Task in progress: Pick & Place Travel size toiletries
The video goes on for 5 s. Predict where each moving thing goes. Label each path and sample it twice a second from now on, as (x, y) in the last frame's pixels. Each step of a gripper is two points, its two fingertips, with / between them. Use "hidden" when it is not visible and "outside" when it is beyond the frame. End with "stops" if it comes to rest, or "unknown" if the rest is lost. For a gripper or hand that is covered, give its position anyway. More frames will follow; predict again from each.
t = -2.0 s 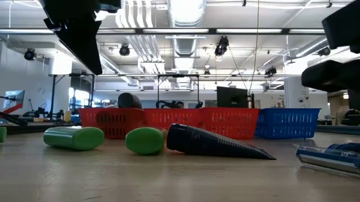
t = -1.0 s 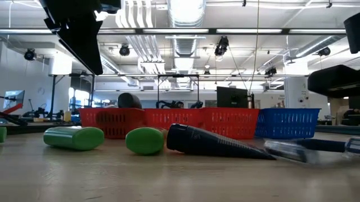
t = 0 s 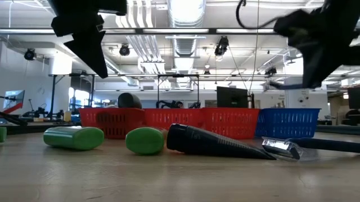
blue disposable razor: (295, 85) (280, 99) hidden hidden hidden hidden hidden hidden hidden hidden hidden
blue disposable razor: (310, 148) (310, 148) (310, 148) (310, 148) (310, 147) (310, 147) (310, 146) (291, 94) hidden hidden hidden
robot's left gripper: (106, 71)/(107, 76) (119, 67)/(120, 68) (113, 66)/(118, 59) (109, 70)/(114, 63) (111, 69)/(115, 62) (111, 69)/(115, 62) (110, 69)/(115, 63) (110, 69)/(115, 63) (115, 66)/(119, 59) (115, 66)/(120, 59) (72, 69)/(55, 53)
robot's right gripper: (306, 88)/(308, 88) (289, 99)/(291, 100) (288, 109)/(291, 110) (272, 91)/(285, 97) (314, 77)/(302, 89) (322, 120)/(292, 125) (318, 153)/(297, 152) (302, 100)/(300, 101) (263, 80)/(266, 82) (266, 100)/(273, 103) (258, 75)/(267, 83)

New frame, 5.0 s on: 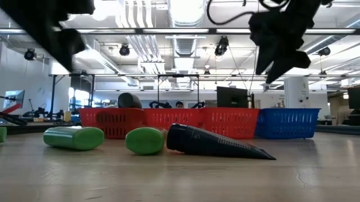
small green bottle: (2, 135) (2, 135) (2, 135) (1, 134) (8, 117) (106, 74) (165, 84) hidden hidden hidden hidden
small green bottle: (74, 138) (74, 138) (74, 138) (74, 138) (74, 138) (74, 138) (74, 138) (74, 138) (74, 138) (78, 138) (114, 108)
robot's left gripper: (72, 69)/(55, 53) outside outside outside outside (142, 56)/(149, 43) (174, 92)/(183, 82) (164, 103)/(180, 91) (104, 85)/(79, 76) (96, 126)/(60, 128) (84, 140)/(64, 143)
robot's right gripper: (258, 75)/(267, 83) (260, 69)/(272, 80) (259, 68)/(273, 81) (258, 68)/(273, 81) (259, 69)/(271, 80) (260, 69)/(272, 80) (262, 56)/(277, 70) (268, 52)/(283, 66) (270, 55)/(286, 69) (270, 61)/(285, 73) (271, 60)/(287, 74)

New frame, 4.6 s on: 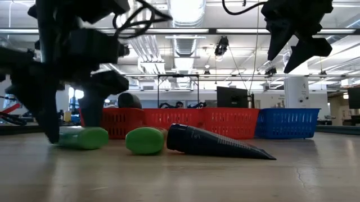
small green bottle: (79, 137) (123, 101) (157, 72) hidden hidden hidden hidden hidden hidden hidden hidden
small green bottle: (146, 140) (146, 140) (146, 140) (146, 140) (146, 140) (146, 140) (147, 140) (148, 140) (167, 105) (186, 70) hidden
dark navy tube: (215, 143) (215, 143) (215, 143) (215, 143) (215, 143) (215, 143) (216, 143) (217, 143) (221, 143) (225, 144) (225, 144)
robot's left gripper: (94, 137)/(57, 142) (94, 122)/(81, 121) (167, 82)/(175, 73) (166, 99)/(180, 87) (171, 54)/(160, 46) (163, 101)/(134, 105) (172, 115)/(138, 119) (163, 147)/(128, 152) (162, 127)/(149, 128) (185, 87)/(194, 81) (174, 103)/(185, 96)
robot's right gripper: (270, 61)/(286, 73) (271, 61)/(288, 74) (271, 62)/(286, 73) (272, 62)/(289, 75) (275, 63)/(290, 75) (277, 63)/(293, 75) (277, 63)/(293, 76) (277, 63)/(294, 76) (277, 63)/(293, 76) (274, 64)/(292, 76) (273, 64)/(291, 76)

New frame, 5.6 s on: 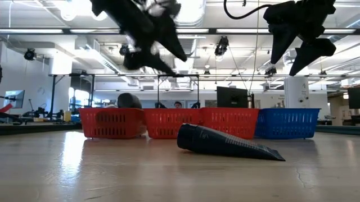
dark navy tube: hidden hidden hidden hidden hidden hidden (1, 139) (74, 103) (146, 67) (205, 38) (208, 35)
robot's left gripper: (174, 75)/(187, 63) (37, 67)/outside outside outside outside outside outside (68, 70)/(66, 58) (154, 45)/(155, 39) (189, 53)/(192, 50) (195, 47)/(198, 43)
robot's right gripper: (273, 64)/(291, 76) (274, 63)/(291, 75) (272, 62)/(291, 75) (272, 63)/(291, 75) (271, 62)/(291, 75) (271, 63)/(289, 75) (271, 63)/(290, 75) (274, 56)/(292, 72) outside/(245, 28) (228, 6)/(240, 34) (229, 12)/(237, 32)

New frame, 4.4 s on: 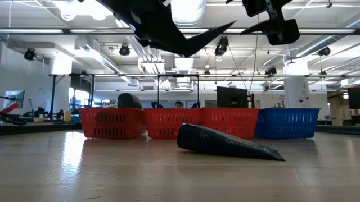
dark navy tube: (204, 39) (208, 36) (211, 33) (215, 44) (221, 63) (226, 86) (217, 100) hidden hidden hidden hidden
robot's left gripper: (188, 52)/(191, 49) (195, 46)/(198, 42) (197, 45)/(200, 41) (196, 46)/(200, 42) (174, 70)/(180, 65) (144, 68)/(148, 63) (130, 73)/(133, 70) (126, 72)/(129, 68) (110, 71)/(102, 69) (80, 77)/(67, 74) (46, 67)/(23, 59)
robot's right gripper: (228, 5)/(241, 34) (229, 11)/(238, 32) (229, 18)/(234, 29) (228, 28)/(229, 28) (237, 50)/(237, 50) (231, 73)/(231, 73) (216, 86)/(217, 86) (210, 92)/(218, 90) (231, 61)/(232, 71) (222, 79)/(222, 91) (182, 120)/(197, 121)

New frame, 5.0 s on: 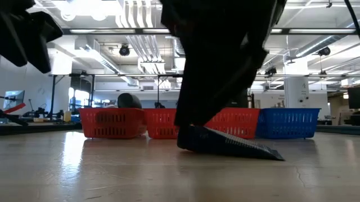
dark navy tube: (225, 144) (232, 144) (240, 144) (245, 144) hidden hidden hidden hidden hidden hidden hidden
robot's left gripper: (46, 67)/(23, 59) (39, 60)/(15, 51) (39, 69)/(20, 62) (41, 70)/(23, 63) (47, 67)/(29, 62) (67, 61)/(57, 59) (73, 65)/(67, 63) (88, 68)/(82, 63) (141, 40)/(146, 32) (143, 48)/(145, 40) (115, 60)/(117, 53)
robot's right gripper: (182, 120)/(197, 121) (187, 138)/(199, 133) (200, 129)/(205, 125) (219, 151)/(219, 146) (219, 126)/(224, 127) (217, 75)/(226, 77) (210, 105)/(226, 109) (211, 52)/(227, 66) (202, 39)/(208, 51) (205, 43)/(211, 56) (212, 60)/(221, 72)

